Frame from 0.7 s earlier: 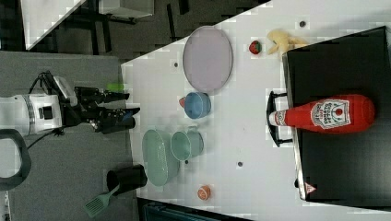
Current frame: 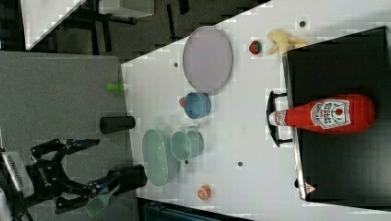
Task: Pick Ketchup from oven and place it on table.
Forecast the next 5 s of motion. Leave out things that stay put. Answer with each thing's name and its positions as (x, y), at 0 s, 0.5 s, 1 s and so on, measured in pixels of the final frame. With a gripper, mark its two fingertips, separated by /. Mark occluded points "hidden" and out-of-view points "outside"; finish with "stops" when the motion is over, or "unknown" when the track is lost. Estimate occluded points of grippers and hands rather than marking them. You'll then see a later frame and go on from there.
red plush ketchup bottle: (329, 114) (329, 114) (329, 114) (329, 114) (329, 115) (328, 117) (325, 114) (284, 106) (233, 106) (192, 112) (157, 118)
black robot gripper: (100, 141)/(119, 173) (182, 128)/(197, 166) (260, 115)/(271, 159) (296, 104)/(300, 148) (327, 96)/(326, 139) (331, 96)/(331, 139) (329, 93)/(330, 135) (290, 86)/(294, 126) (239, 89)/(247, 123) (193, 99)/(205, 124) (154, 110)/(170, 126)

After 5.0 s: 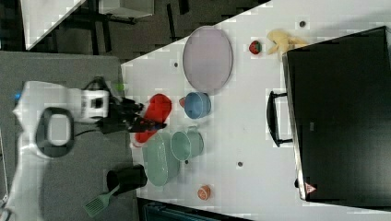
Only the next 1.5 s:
red plush ketchup bottle: (153, 118) (197, 124) (222, 127) (240, 130)
black robot gripper: (150, 109)/(167, 125) (195, 115)/(210, 130) (204, 114)/(219, 131) (201, 111)/(214, 130)

